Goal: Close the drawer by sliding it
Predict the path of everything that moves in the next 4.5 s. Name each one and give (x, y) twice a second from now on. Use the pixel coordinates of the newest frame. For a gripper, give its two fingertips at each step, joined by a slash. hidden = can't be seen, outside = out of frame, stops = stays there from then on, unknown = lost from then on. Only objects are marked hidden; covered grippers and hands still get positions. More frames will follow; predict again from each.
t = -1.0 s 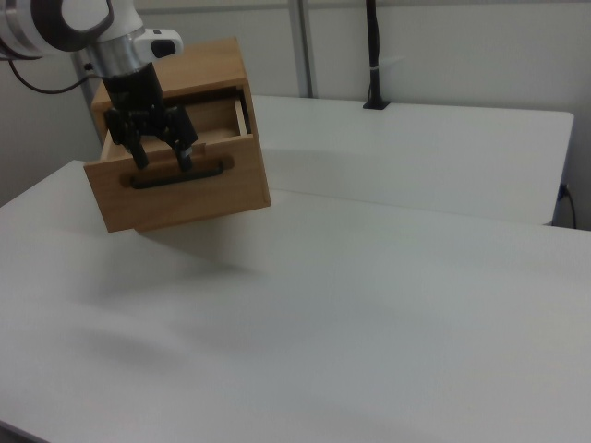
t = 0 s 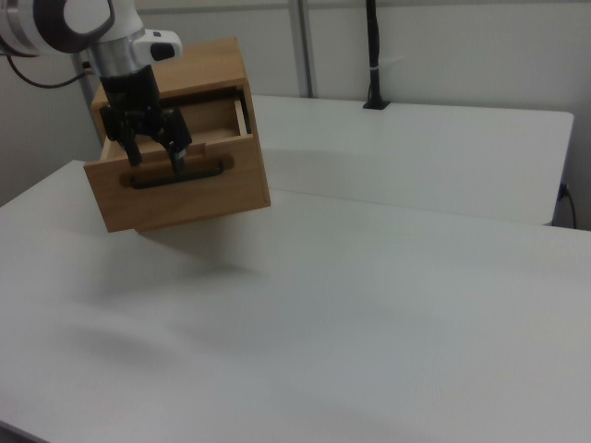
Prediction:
wooden drawer with black handle: (176, 167) (176, 165) (176, 163) (176, 142) (175, 123) (175, 118) stops
gripper: (182, 171)/(142, 165) (189, 174)/(144, 173) (198, 195)/(189, 196) (192, 168)/(191, 168) (193, 137)/(193, 137) (193, 130)/(193, 129) (198, 144)/(186, 130) (146, 146)/(132, 131) (136, 156)/(115, 141) (167, 157)/(128, 151)

